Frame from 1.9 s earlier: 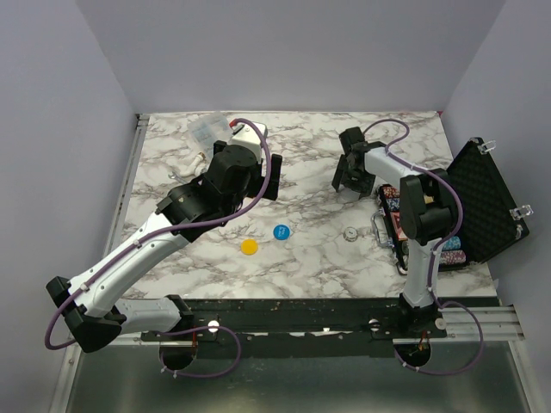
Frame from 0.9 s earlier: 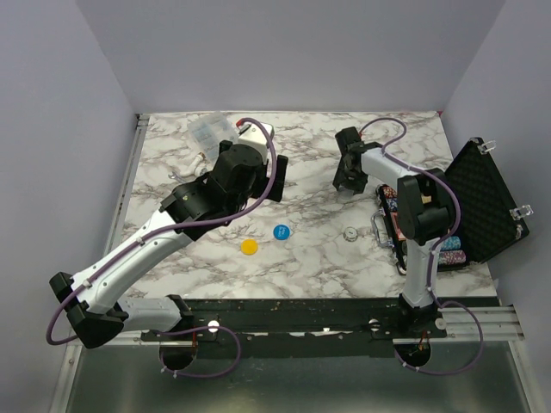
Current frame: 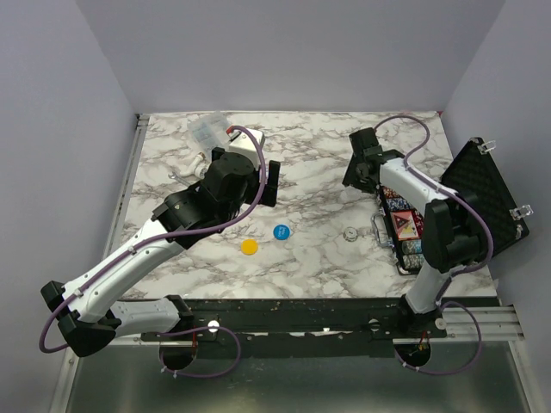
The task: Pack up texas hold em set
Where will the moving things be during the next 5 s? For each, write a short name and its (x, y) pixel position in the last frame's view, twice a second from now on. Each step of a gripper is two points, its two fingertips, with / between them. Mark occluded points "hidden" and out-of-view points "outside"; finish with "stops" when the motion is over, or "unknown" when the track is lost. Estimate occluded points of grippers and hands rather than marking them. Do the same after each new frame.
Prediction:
robot's left gripper: (240, 173)/(275, 182) (242, 174)/(277, 183) (247, 176)/(281, 186) (249, 178)/(283, 188) (250, 178)/(284, 189) (250, 178)/(284, 189) (252, 180)/(286, 190) (243, 173)/(277, 181) (222, 141)/(257, 138) (207, 153)/(242, 150) (226, 156)/(260, 158)
robot's right gripper: (349, 185)/(362, 189) (378, 186)/(392, 192) (421, 202)/(432, 212) (434, 210)/(443, 220) (434, 208)/(443, 218) (432, 207)/(442, 217) (426, 199)/(447, 217) (370, 184)/(398, 193) (297, 218)/(324, 216) (271, 233)/(297, 229) (271, 235)/(292, 231)

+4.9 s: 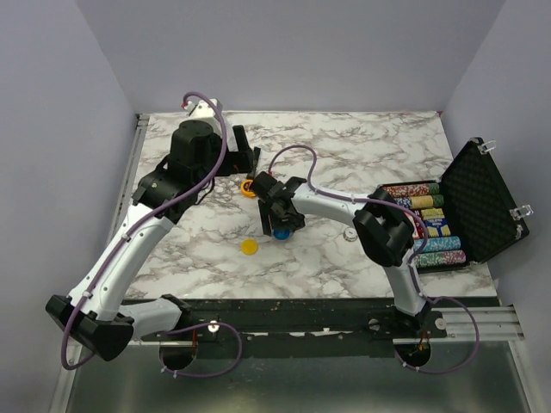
blue blind button: (282, 232) (282, 232) (304, 222) (327, 212) (380, 200) hidden hidden hidden hidden hidden (441, 229)
robot's left gripper: (219, 154)/(253, 153) (249, 162)/(283, 173) (245, 160)/(279, 170) (241, 158)/(276, 167) (239, 157)/(274, 165) (243, 159)/(277, 167) (245, 161)/(279, 169) stops
robot's right gripper: (271, 234)/(292, 230) (272, 235)/(288, 232) (274, 234)/(287, 232) (294, 230)/(308, 230) (376, 194)/(389, 201) (422, 202)/(433, 212) (435, 218)/(445, 229) (436, 222)/(446, 232) (437, 224)/(446, 234) (438, 223)/(447, 234) (436, 218)/(452, 236)

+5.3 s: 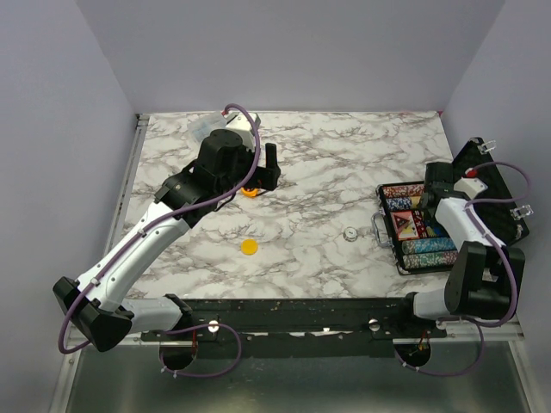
robot's left gripper: (247, 164)/(279, 170) (247, 164)/(280, 171) (247, 164)/(280, 171) (248, 164)/(281, 171) (246, 162)/(279, 169) (237, 157)/(271, 162) (196, 138)/(235, 138) (188, 140)/(228, 141) (189, 141)/(229, 142) (196, 142)/(236, 144) (201, 143)/(240, 145)
robot's right gripper: (434, 213)/(452, 231) (434, 215)/(434, 216) (435, 222)/(435, 222) (437, 222)/(437, 223) (390, 188)/(402, 195) (305, 227)/(327, 227) (246, 252)/(273, 242) (237, 251)/(260, 240) (242, 250)/(258, 242) (245, 248)/(258, 242) (284, 228)/(297, 226)

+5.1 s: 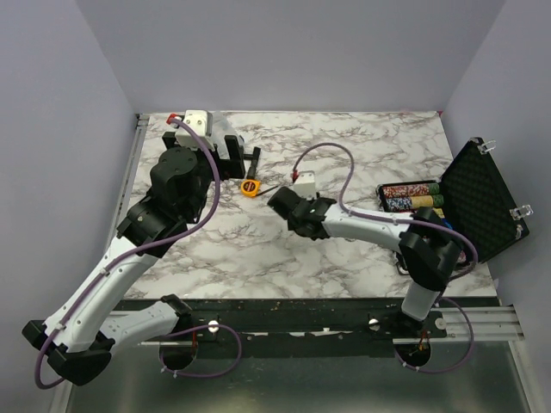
robot's left gripper: (203, 144)/(241, 146) (212, 146)/(250, 150) (227, 150)/(263, 155) (231, 152)/(267, 158) (236, 154)/(272, 162) (235, 154)/(272, 163) (234, 153)/(270, 162) (235, 154)/(272, 163) (240, 156)/(275, 165) (252, 162)/(287, 173) (252, 162)/(287, 174)
robot's right gripper: (298, 218)/(312, 217) (390, 199)/(402, 208) (435, 213)/(444, 224) (448, 223)/(455, 235) (448, 224)/(455, 236) (446, 221)/(455, 234) (445, 214)/(459, 234) (405, 193)/(426, 209) (429, 208)/(439, 216) (441, 212)/(449, 220) (442, 210)/(452, 220)

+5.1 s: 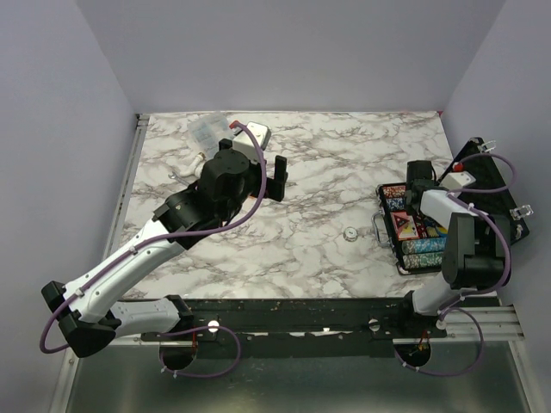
white poker chip: (350, 234) (350, 234) (350, 234) (350, 234) (350, 234) (350, 234) (350, 233) (345, 231) (344, 231) (342, 229) (341, 227)
robot's left gripper: (252, 162)/(286, 174) (250, 161)/(285, 172) (248, 160)/(284, 172) (251, 159)/(286, 172) (261, 164)/(294, 179) stops
robot's right gripper: (442, 211)/(452, 221) (444, 220)/(452, 229) (445, 208)/(455, 219) (381, 192)/(404, 203) (335, 228)/(362, 232) (335, 231)/(361, 239) (333, 225)/(354, 241) (330, 225)/(349, 243) (333, 225)/(350, 242) (335, 230)/(345, 240) (334, 230)/(350, 241)

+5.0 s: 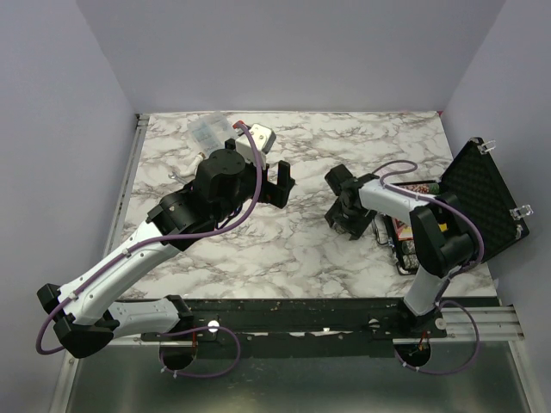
white poker chip: (341, 227) (342, 227) (342, 227) (342, 227) (341, 227) (339, 228) (318, 235) (314, 237) hidden hidden hidden
robot's left gripper: (260, 165)/(294, 180) (260, 165)/(294, 180) (262, 166)/(295, 181) (262, 166)/(295, 181) (263, 166)/(296, 182) (263, 166)/(296, 182) (260, 165)/(294, 179) (252, 161)/(287, 174) (274, 170)/(305, 187) (307, 215)/(326, 239) (312, 228)/(326, 251)
robot's right gripper: (334, 229)/(352, 241) (328, 224)/(355, 224) (326, 224)/(349, 219) (328, 227)/(348, 222) (333, 230)/(346, 227) (333, 230)/(343, 229) (312, 238)/(322, 235) (303, 239)/(325, 237) (355, 201)/(377, 211) (373, 196)/(397, 209) (387, 198)/(411, 212)

